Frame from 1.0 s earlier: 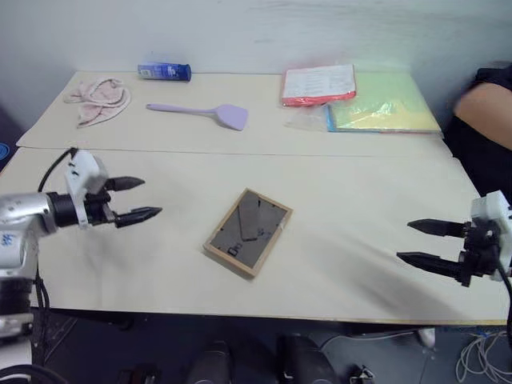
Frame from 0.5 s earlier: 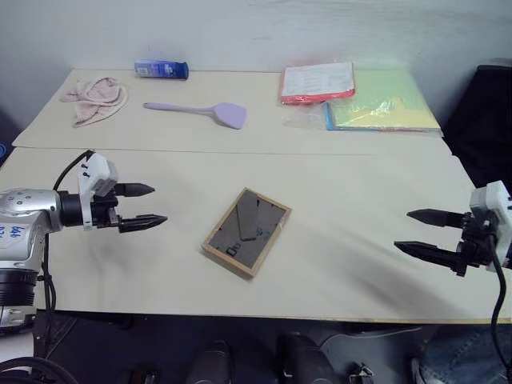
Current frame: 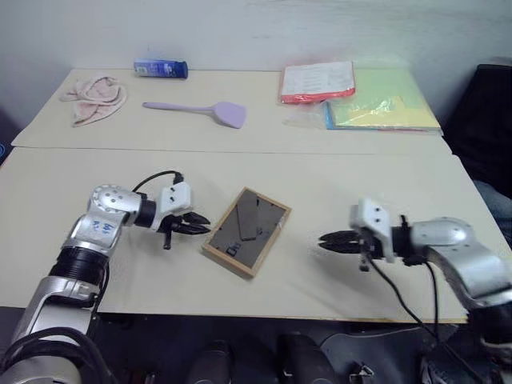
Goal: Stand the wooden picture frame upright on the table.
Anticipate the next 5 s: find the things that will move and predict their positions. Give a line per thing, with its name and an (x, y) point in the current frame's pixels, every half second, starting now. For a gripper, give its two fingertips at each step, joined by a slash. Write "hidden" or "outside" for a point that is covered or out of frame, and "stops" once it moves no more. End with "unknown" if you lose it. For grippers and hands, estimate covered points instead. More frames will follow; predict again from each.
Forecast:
wooden picture frame: (247, 232) (264, 238) (260, 238) (262, 234) (265, 231) (264, 219) (268, 206) (273, 194) (265, 190) stops
left gripper: (210, 222)/(210, 230) (233, 249)/(234, 252) (215, 259)/(220, 258) (247, 256)/(253, 252) (255, 252)/(259, 249) (252, 240)/(256, 238) (253, 230)/(257, 228) (255, 220)/(259, 217) (247, 216)/(251, 214) (250, 214)/(254, 212) (239, 210)/(246, 204)
right gripper: (318, 238)/(318, 245) (290, 215)/(291, 219) (308, 239)/(309, 242) (294, 241)/(295, 244) (301, 248)/(302, 250) (307, 225)/(305, 237) (299, 207)/(291, 233) (290, 189)/(277, 230) (326, 150)/(322, 194) (291, 160)/(291, 173) (292, 170)/(293, 174)

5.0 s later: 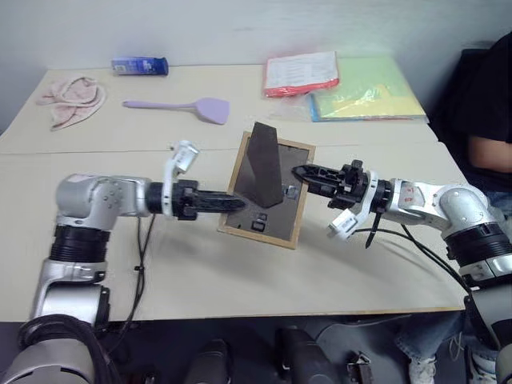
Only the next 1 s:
wooden picture frame: (268, 189) (261, 166) (262, 182)
left gripper: (239, 210)/(246, 204) (187, 190)/(194, 221) (191, 190)/(198, 222)
right gripper: (292, 170)/(293, 174) (279, 188)/(274, 198) (270, 207)/(266, 214)

